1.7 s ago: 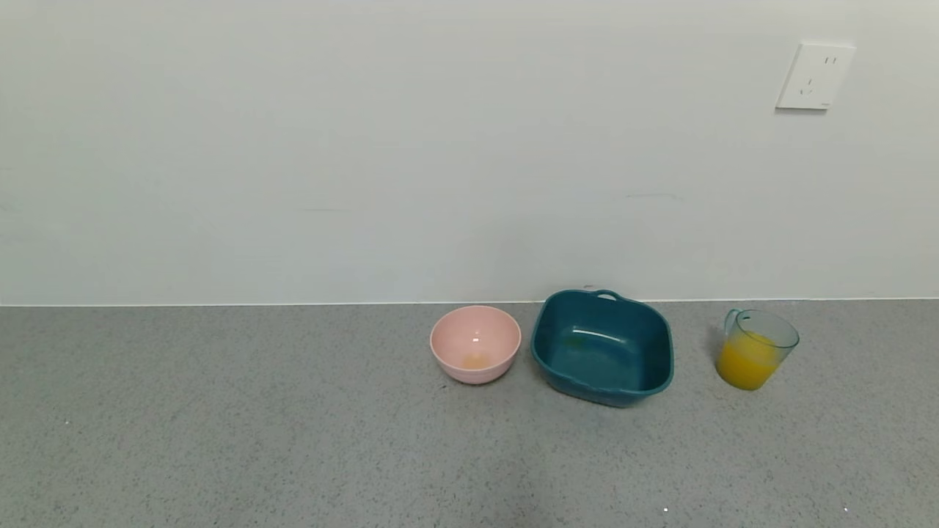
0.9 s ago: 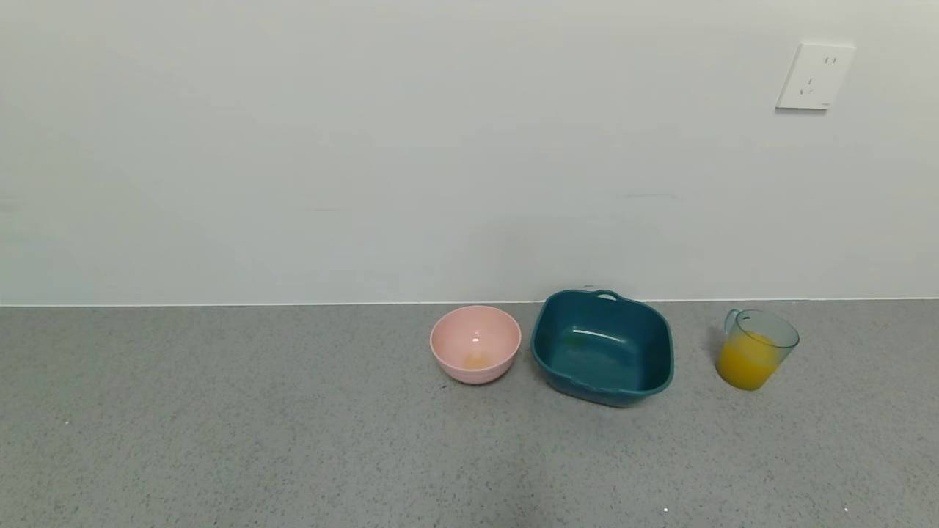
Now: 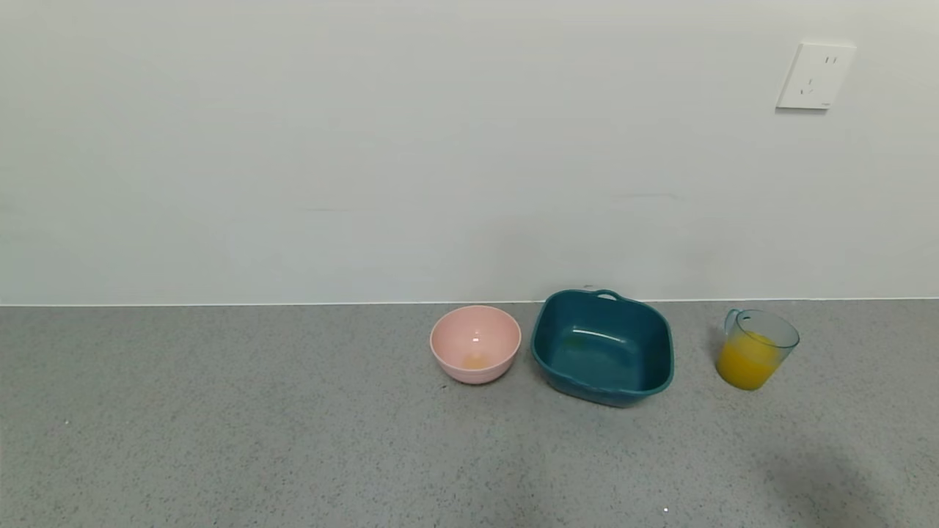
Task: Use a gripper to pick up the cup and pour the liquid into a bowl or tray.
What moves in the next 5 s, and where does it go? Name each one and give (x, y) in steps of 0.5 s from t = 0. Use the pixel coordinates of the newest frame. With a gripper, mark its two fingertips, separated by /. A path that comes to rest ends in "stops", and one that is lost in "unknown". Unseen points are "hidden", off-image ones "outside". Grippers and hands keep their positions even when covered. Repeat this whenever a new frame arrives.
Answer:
robot's right gripper: outside (834, 362)/(924, 366) (778, 372)/(855, 383) (753, 384)/(824, 394) (733, 375)/(801, 386) (726, 372)/(791, 384) (721, 365)/(784, 378) (719, 358)/(780, 372) (716, 355)/(776, 367) stops

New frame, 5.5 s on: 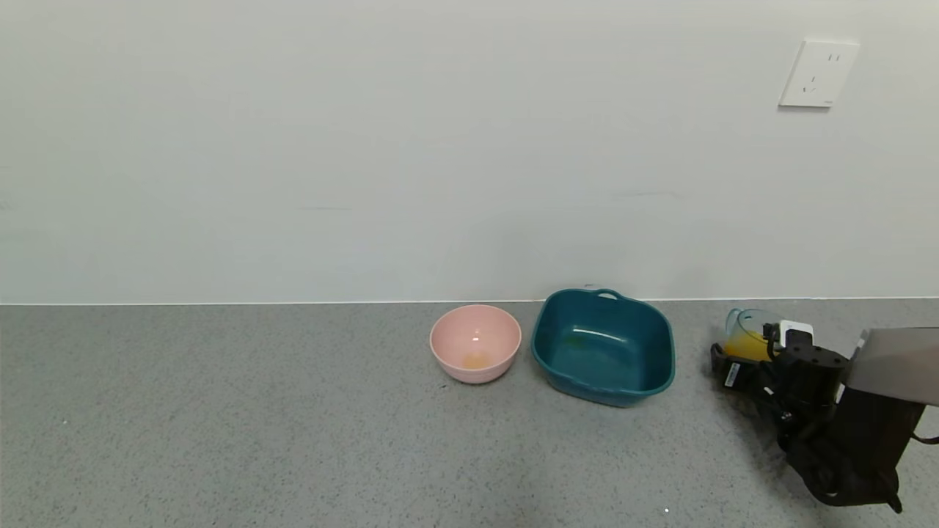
translucent blue cup: (756, 349) (756, 348) (758, 346) (759, 346) (760, 339) (761, 323) (759, 304) (747, 299) (731, 299) (710, 296) (693, 293)
robot's right gripper: (719, 348)/(777, 361) (718, 345)/(776, 359) (723, 347)/(769, 357) (724, 347)/(770, 358) (724, 344)/(770, 354) (727, 328)/(775, 334) (726, 314)/(776, 313) (719, 312)/(769, 305) (707, 316)/(755, 303) (690, 315)/(735, 297) (676, 313)/(720, 292)

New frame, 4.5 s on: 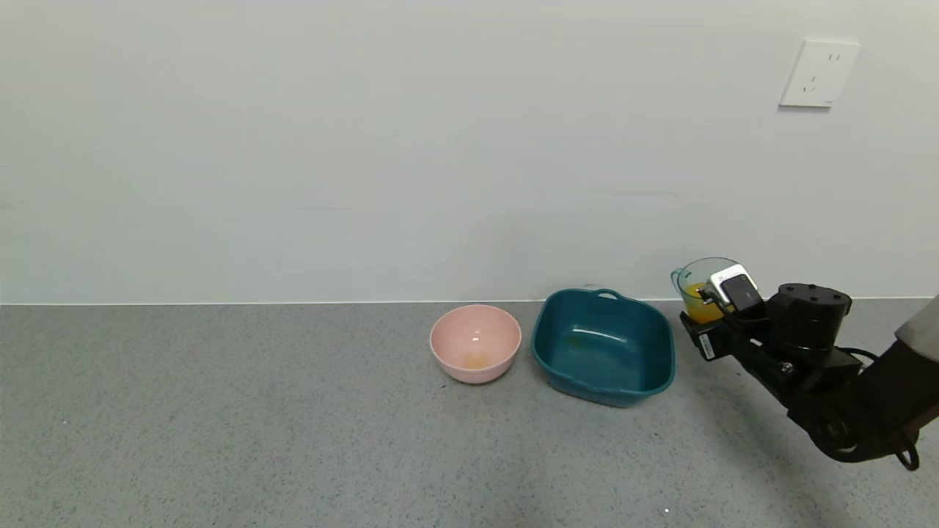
translucent blue cup: (709, 296) (692, 293) (684, 291) (680, 294) (674, 294) (669, 292) (668, 292) stops
robot's right gripper: (688, 315)/(734, 297) (675, 313)/(719, 292) (671, 311)/(713, 287) (672, 315)/(712, 288) (668, 315)/(705, 284) (667, 314)/(701, 281) (670, 314)/(699, 278) (669, 311)/(696, 274) (669, 316)/(692, 278) (670, 312)/(690, 273) (675, 303)/(691, 262)

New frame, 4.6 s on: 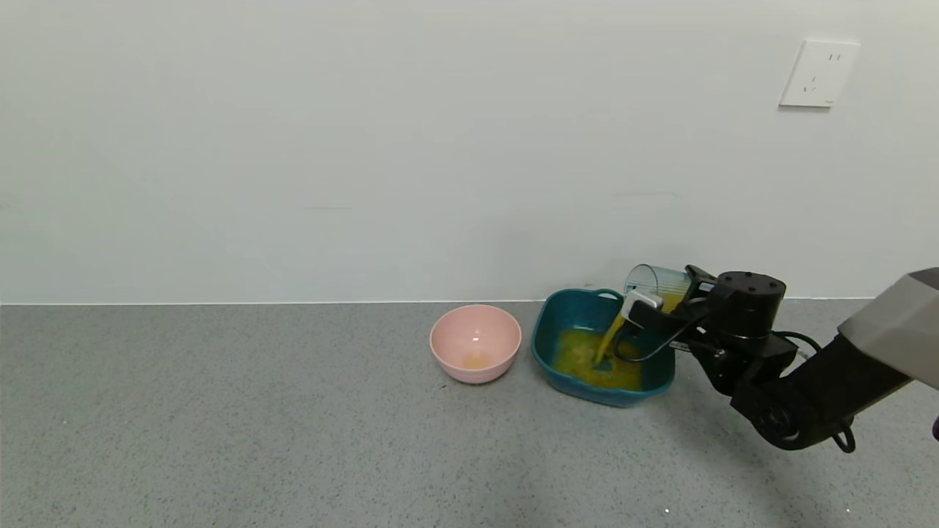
translucent blue cup: (662, 290) (663, 288) (664, 285) (665, 283) (667, 281) (666, 280) (664, 278) (663, 274) (683, 254) (734, 250) (762, 261)
robot's right gripper: (671, 310)/(690, 270) (677, 301)/(692, 261) (681, 297)/(691, 256) (683, 294)/(686, 252) (688, 290)/(684, 249) (688, 288)/(678, 248) (686, 287)/(677, 247) (678, 286)/(685, 243) (683, 275)/(719, 237) (714, 271)/(773, 254) (730, 276)/(791, 281)

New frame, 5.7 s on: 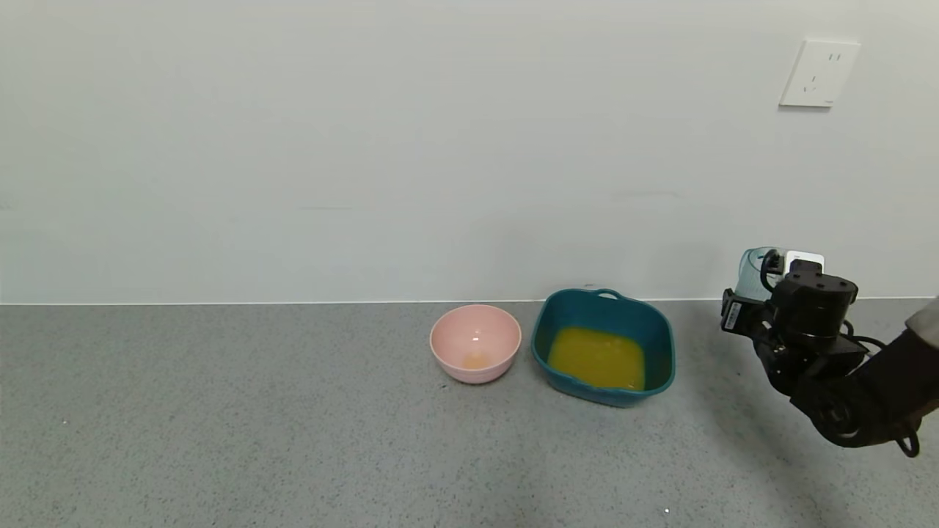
translucent blue cup: (763, 283) (758, 301) (753, 311) (747, 319) stops
robot's right gripper: (734, 294)/(787, 305) (732, 309)/(780, 320) (725, 315)/(771, 325) (720, 322)/(764, 331) (718, 324)/(762, 333) (715, 324)/(766, 335) (713, 330)/(769, 340) (729, 336)/(794, 344) (785, 341)/(872, 348) (930, 399)/outside outside

